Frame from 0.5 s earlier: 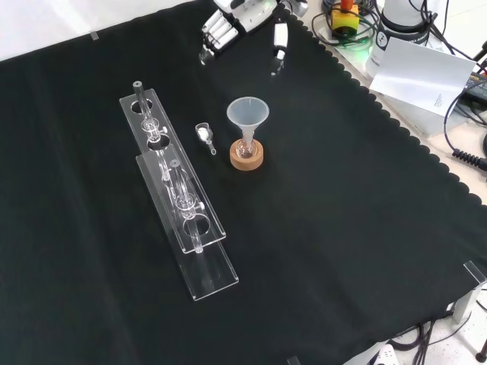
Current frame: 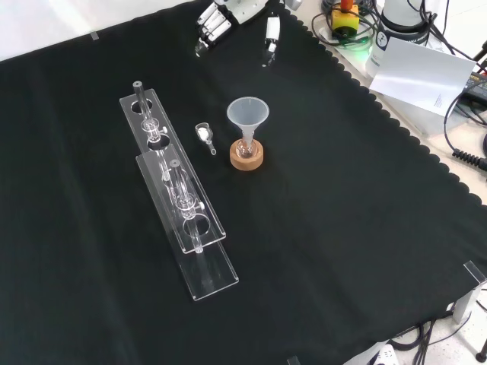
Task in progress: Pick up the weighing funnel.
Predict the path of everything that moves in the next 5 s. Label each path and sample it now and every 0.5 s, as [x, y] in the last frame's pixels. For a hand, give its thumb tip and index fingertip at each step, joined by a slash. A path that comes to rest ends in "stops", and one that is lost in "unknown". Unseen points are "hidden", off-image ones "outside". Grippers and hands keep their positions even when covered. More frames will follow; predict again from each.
white five-fingered robot hand: [265, 65]/[198, 56] [250, 74]/[191, 69] [236, 83]/[185, 82] [229, 95]/[181, 97] [227, 110]/[181, 115] [226, 121]/[181, 126] [225, 125]/[181, 130] [224, 129]/[180, 135] [222, 131]/[181, 136] [223, 134]/[184, 139] [221, 135]/[186, 140]

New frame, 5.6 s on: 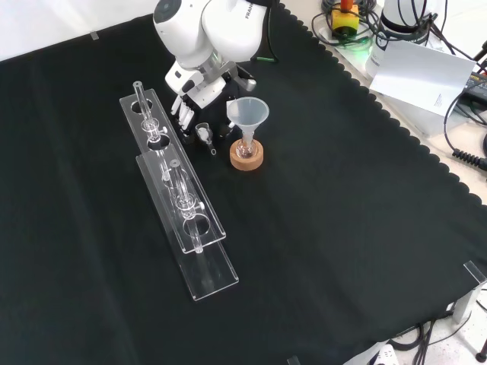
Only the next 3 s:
small glass weighing funnel: [205, 136] [205, 136] [205, 136] [206, 136] [207, 135] [204, 124] [199, 110]
white five-fingered robot hand: [221, 136]/[187, 141] [221, 136]/[187, 141] [219, 136]/[190, 139] [217, 137]/[193, 139] [215, 136]/[196, 138] [213, 126]/[193, 127] [210, 112]/[188, 113]

